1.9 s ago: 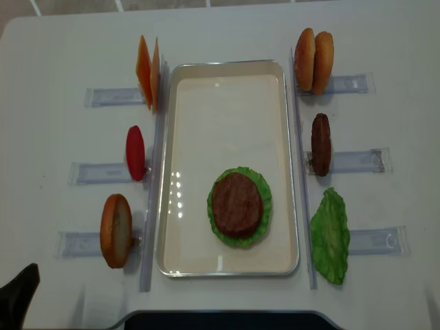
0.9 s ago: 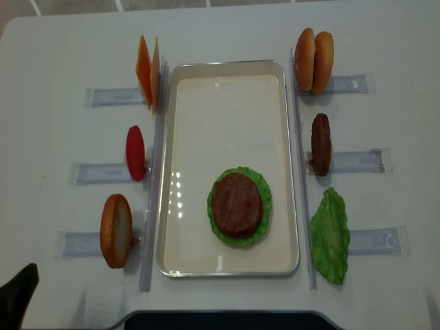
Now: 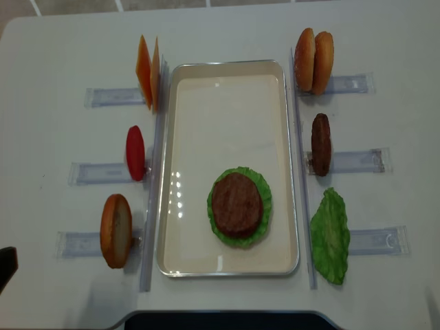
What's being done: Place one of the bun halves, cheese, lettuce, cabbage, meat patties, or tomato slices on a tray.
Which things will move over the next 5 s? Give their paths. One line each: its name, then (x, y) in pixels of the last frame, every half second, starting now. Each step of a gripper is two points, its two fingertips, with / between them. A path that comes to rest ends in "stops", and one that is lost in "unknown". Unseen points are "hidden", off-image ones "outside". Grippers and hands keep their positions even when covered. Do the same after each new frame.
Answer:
black robot gripper: (0, 253)/(14, 249) (0, 239)/(28, 236) (0, 210)/(32, 206) (1, 174)/(45, 170) (20, 130)/(59, 127) (38, 87)/(74, 83) (57, 44)/(89, 40) (56, 43)/(88, 40) (71, 40)/(101, 36) (89, 38)/(118, 34) (116, 40)/(146, 38)

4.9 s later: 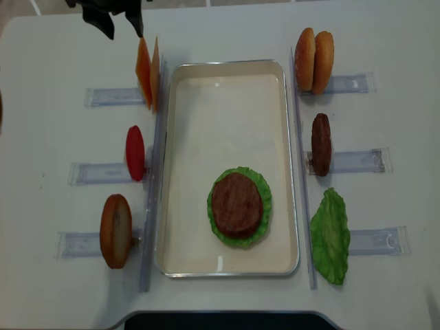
black robot gripper: (112, 39)/(142, 37) (129, 42)/(159, 40) (138, 51)/(167, 51) (141, 60)/(169, 60) (144, 65)/(171, 65) (146, 71)/(171, 71) (149, 71)/(168, 71) (150, 73)/(168, 73) (152, 73)/(166, 74) (155, 73)/(163, 74) (156, 68)/(161, 69)

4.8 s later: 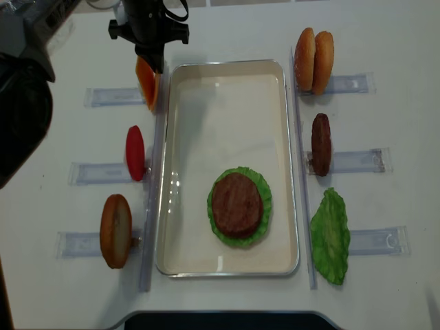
orange cheese slice: (156, 76) (157, 64) (157, 48) (159, 38) (167, 41) (175, 44) (192, 57) (204, 89) (210, 140) (234, 170) (247, 179)
black robot gripper: (157, 73)/(162, 74) (155, 57)/(160, 58) (152, 41)/(158, 41) (154, 32)/(159, 32) (160, 35)/(166, 36) (167, 39)/(173, 39) (186, 53)/(191, 53) (198, 86)/(204, 87) (202, 138)/(209, 139) (225, 168)/(232, 168) (238, 177)/(244, 177)

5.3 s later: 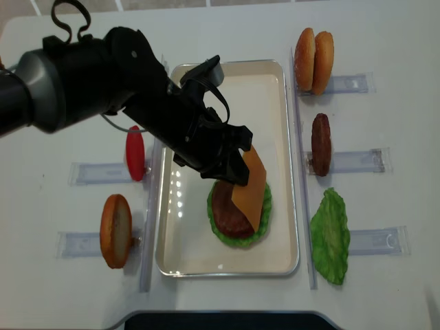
orange cheese slice: (249, 186) (246, 191) (242, 197) (237, 199) (234, 201) stops
black robot gripper: (241, 184)/(246, 184) (237, 188)/(243, 189) (229, 192)/(235, 192) (222, 193)/(228, 194) (214, 195)/(230, 195) (206, 193)/(234, 194) (200, 189)/(236, 191) (184, 172)/(225, 179) (169, 153)/(210, 164) (152, 138)/(195, 149) (133, 120)/(177, 131)

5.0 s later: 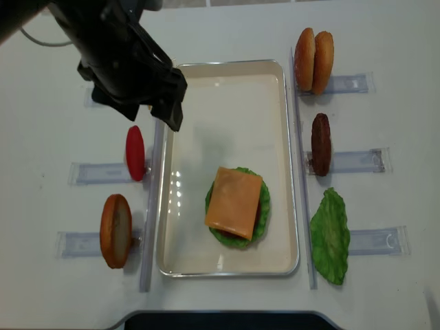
black robot gripper: (133, 120)/(177, 131) (90, 104)/(134, 114) (47, 87)/(91, 96) (4, 70)/(48, 79) (1, 129)/(38, 133) (0, 191)/(28, 191) (0, 241)/(23, 238) (0, 262)/(23, 258) (0, 271)/(19, 266) stops

